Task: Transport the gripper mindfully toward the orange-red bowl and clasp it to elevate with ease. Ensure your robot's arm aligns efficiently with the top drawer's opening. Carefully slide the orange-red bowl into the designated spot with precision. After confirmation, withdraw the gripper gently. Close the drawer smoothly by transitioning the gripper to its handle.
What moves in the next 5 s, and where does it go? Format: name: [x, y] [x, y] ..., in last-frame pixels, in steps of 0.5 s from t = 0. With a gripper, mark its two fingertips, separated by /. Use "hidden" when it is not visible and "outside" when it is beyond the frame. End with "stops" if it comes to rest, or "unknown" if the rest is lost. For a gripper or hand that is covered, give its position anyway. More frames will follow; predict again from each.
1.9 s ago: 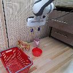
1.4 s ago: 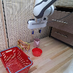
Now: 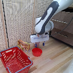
orange-red bowl: [37, 52] [37, 52] [37, 52] [37, 52] [37, 52] [36, 52] [37, 45] [37, 38] [37, 30] [37, 23] [39, 11]
gripper: [43, 45]/[37, 46] [45, 47]/[39, 49] [45, 51]/[38, 52] [44, 52]/[37, 53] [42, 52]/[40, 53] [41, 51]/[41, 51] [42, 44]/[42, 44] [43, 38]/[43, 38] [43, 32]/[43, 32] [42, 24]/[42, 24] [44, 12]/[43, 12]

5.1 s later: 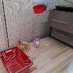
orange-red bowl: [39, 9] [45, 0] [50, 0] [56, 0] [62, 1] hidden hidden hidden hidden hidden hidden
gripper: [44, 10]/[44, 10] outside outside outside [69, 1]/[68, 1] [70, 4]/[70, 4] [72, 5]/[66, 4] outside/[65, 3] outside/[66, 2] outside/[66, 0] outside/[66, 0]

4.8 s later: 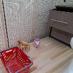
gripper: outside outside/[65, 2] [69, 2]/[61, 7] [65, 5]/[57, 12] [62, 10]/[55, 16] [55, 16]/[51, 22] [54, 15]/[50, 22] [53, 18]/[49, 24] [57, 19]/[53, 25] [60, 20]/[55, 26] [59, 21]/[57, 24]

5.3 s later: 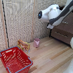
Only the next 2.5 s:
brown fabric drawer with silver handle: [62, 20] [63, 20] [66, 18] [66, 18] [67, 18] [67, 18]
gripper: [60, 21]/[59, 22] [61, 20]/[60, 21] [64, 18]/[64, 19] [67, 18]/[66, 19] [67, 18]/[66, 19] [67, 18]/[66, 19]

